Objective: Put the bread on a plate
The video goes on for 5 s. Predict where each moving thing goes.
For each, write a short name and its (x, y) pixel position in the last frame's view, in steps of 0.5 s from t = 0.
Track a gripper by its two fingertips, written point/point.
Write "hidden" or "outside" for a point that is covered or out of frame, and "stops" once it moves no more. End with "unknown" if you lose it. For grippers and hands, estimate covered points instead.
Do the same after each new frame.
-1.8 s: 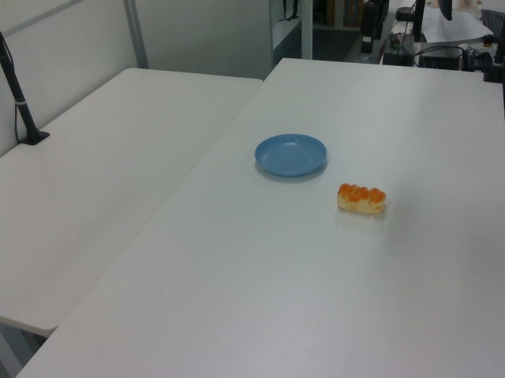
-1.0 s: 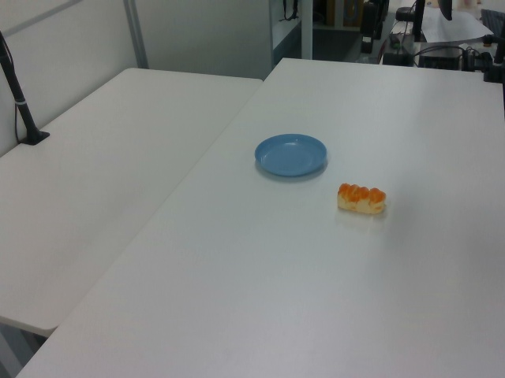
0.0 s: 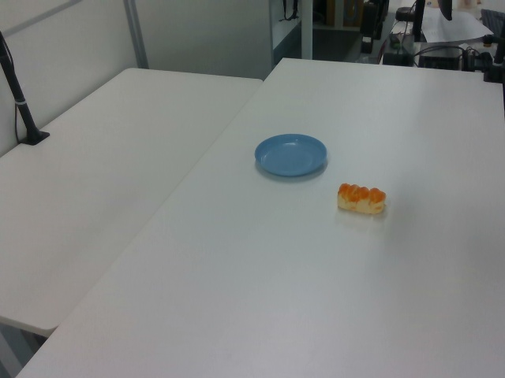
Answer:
orange-topped bread roll: (361, 198) (361, 198) (361, 198) (361, 198) (361, 198) (361, 198) (362, 198) (361, 198) (340, 172) (310, 142) (300, 139)
gripper: (374, 40)/(365, 53) (374, 40)/(365, 53) (378, 72)/(372, 87) (368, 133)/(362, 151) (369, 157)/(362, 177) (368, 179)/(359, 202) (367, 187)/(359, 208) (364, 200)/(362, 205) (343, 176)/(341, 180) (314, 143)/(310, 147) (304, 141)/(300, 144)

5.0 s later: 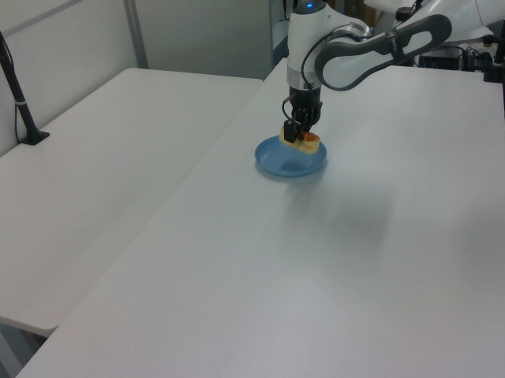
orange-topped bread roll: (300, 139) (297, 147) (294, 154) stops
gripper: (304, 141)/(300, 144) (301, 147)/(297, 150) (301, 149)/(291, 158) (305, 142)/(286, 158) (304, 139)/(285, 155) (312, 120)/(291, 136) (341, 66)/(321, 84) (378, 35)/(361, 51) (395, 28)/(381, 43) (387, 33)/(373, 47) (387, 32)/(374, 46)

